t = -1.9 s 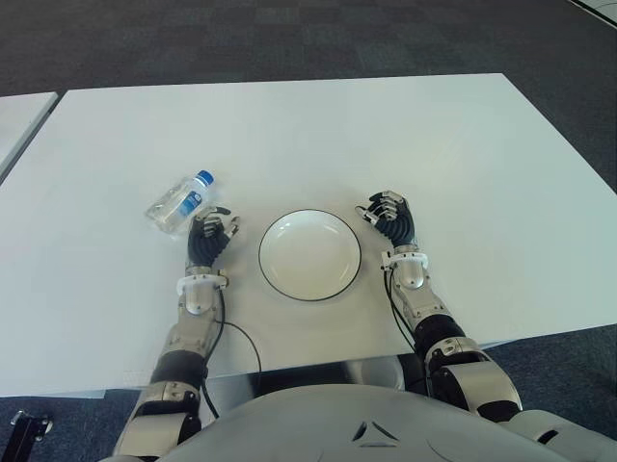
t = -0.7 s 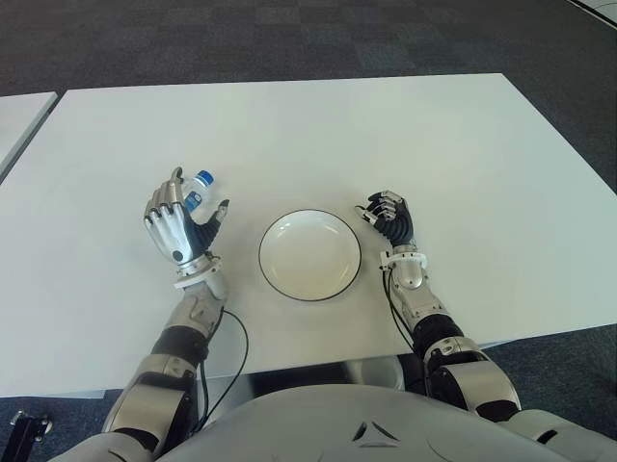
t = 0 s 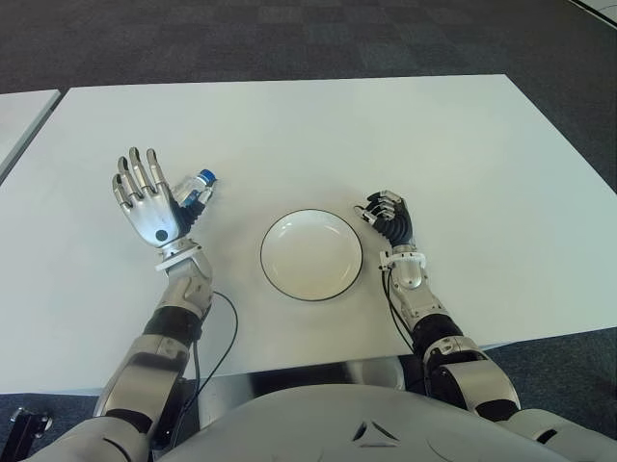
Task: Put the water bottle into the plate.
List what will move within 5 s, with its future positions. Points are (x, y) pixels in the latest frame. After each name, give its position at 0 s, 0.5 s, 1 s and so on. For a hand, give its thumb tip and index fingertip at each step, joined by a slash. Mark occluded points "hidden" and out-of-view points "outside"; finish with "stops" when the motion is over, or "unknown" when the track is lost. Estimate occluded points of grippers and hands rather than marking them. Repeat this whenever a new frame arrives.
clear water bottle with blue cap: (180, 202) (180, 202) (183, 199) (181, 194) (180, 193) (181, 195) (177, 198) (174, 195) (174, 195) (189, 200) (208, 192)
left robot hand: (212, 188)/(150, 149) (209, 186)/(152, 153) (215, 198)/(172, 170) (212, 198)/(174, 169) (210, 197)/(175, 173) (209, 202)/(176, 180) (207, 202)/(173, 183) (204, 196)/(167, 182) (205, 195)/(168, 181) (223, 203)/(187, 187) (242, 197)/(205, 173)

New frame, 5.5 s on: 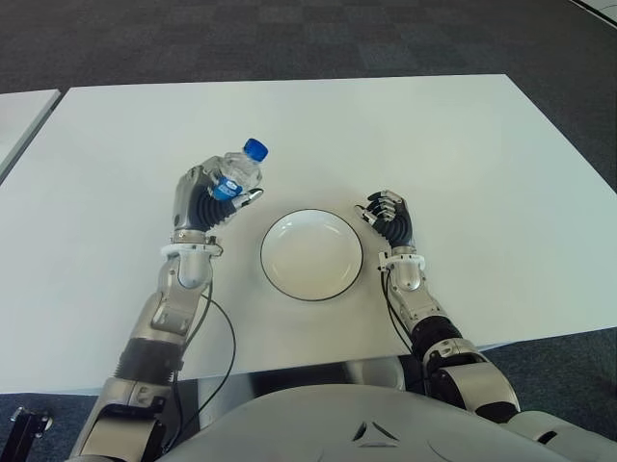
clear water bottle with blue cap: (228, 183) (265, 197) (297, 219) (314, 236) (314, 233) (312, 230) (309, 228) (306, 227) stops
left robot hand: (262, 191)/(224, 159) (297, 213)/(266, 170) (325, 239)/(302, 193) (338, 257)/(325, 212) (335, 252)/(324, 209) (334, 248)/(322, 205) (331, 245)/(323, 195) (328, 242)/(322, 186) (325, 238)/(316, 181) (322, 235)/(309, 176) (323, 230)/(304, 170)

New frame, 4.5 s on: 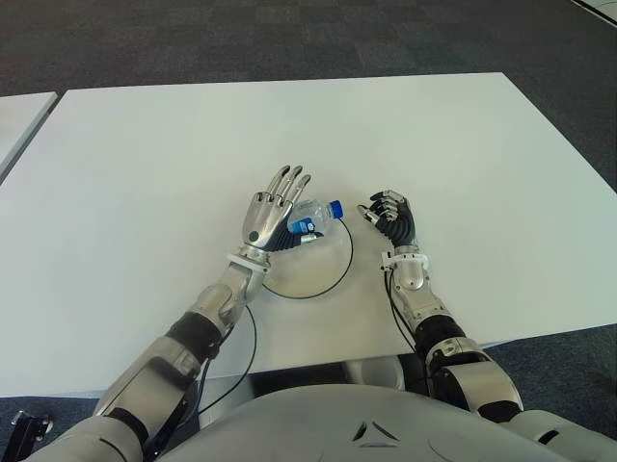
left robot hand: (322, 235)/(309, 176) (323, 230)/(304, 170) (324, 227)/(300, 167) (323, 227)/(296, 165) (308, 221)/(271, 162) (268, 199)/(222, 157) (233, 216)/(204, 196) (226, 213)/(212, 206) (230, 212)/(218, 206) (234, 211)/(225, 207) (237, 218)/(228, 212)

